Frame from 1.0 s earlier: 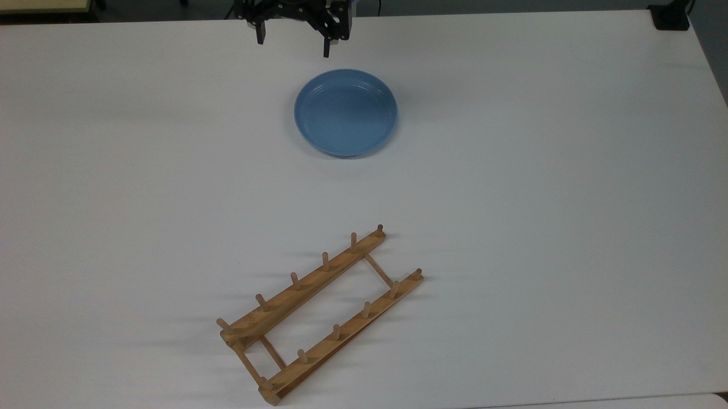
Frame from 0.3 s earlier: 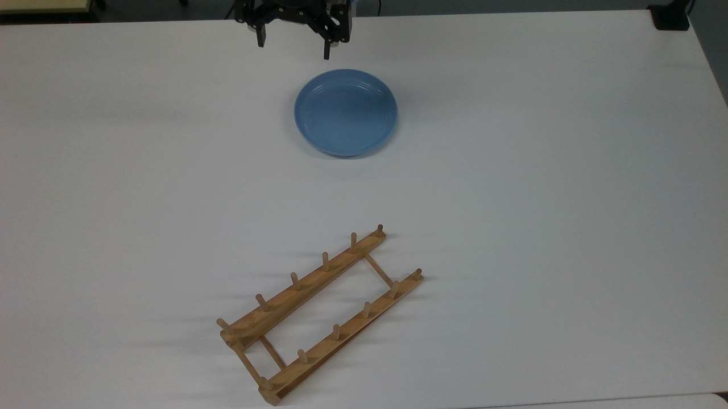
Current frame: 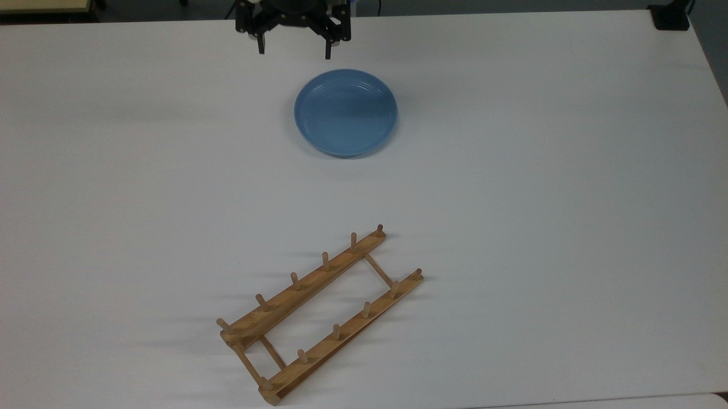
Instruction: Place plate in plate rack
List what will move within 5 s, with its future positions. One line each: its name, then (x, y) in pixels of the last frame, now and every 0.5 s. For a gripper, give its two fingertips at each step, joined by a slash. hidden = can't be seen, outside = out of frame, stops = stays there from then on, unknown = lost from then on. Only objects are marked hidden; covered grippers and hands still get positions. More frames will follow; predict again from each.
blue plate: (346, 112) (346, 112) (346, 112) (347, 113) (347, 118) (349, 144) (367, 163) (336, 205) (320, 254) (331, 276) (335, 278)
black two-finger gripper: (262, 53)/(328, 58) (271, 102)/(324, 85) (282, 133)/(324, 110) (299, 134)/(311, 126) (300, 137)/(305, 133) (294, 155)/(300, 151) (300, 152)/(308, 149) (266, 163)/(276, 165) (255, 200)/(266, 203) (269, 230)/(279, 230) (272, 234)/(283, 234)

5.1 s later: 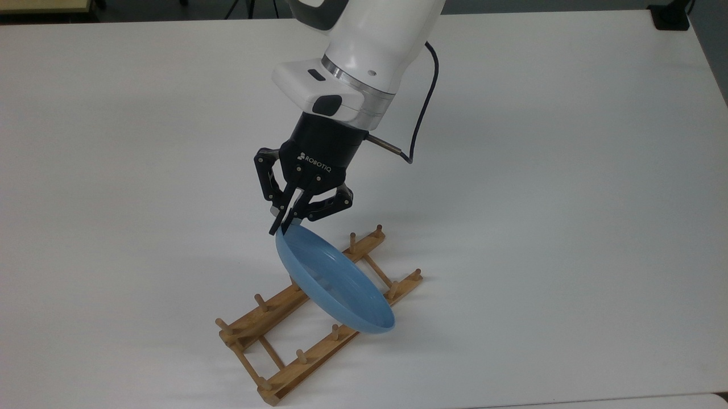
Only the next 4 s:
blue plate: (336, 278) (324, 281) (317, 283) (318, 289) (324, 291) stops
black two-finger gripper: (272, 234)/(283, 234) (262, 231)/(274, 231) (257, 233)/(269, 232) (256, 240)/(277, 243) (255, 223)/(316, 251) (281, 177)/(349, 200) (287, 104)/(355, 113) (254, 44)/(321, 50) (237, 24)/(305, 32)

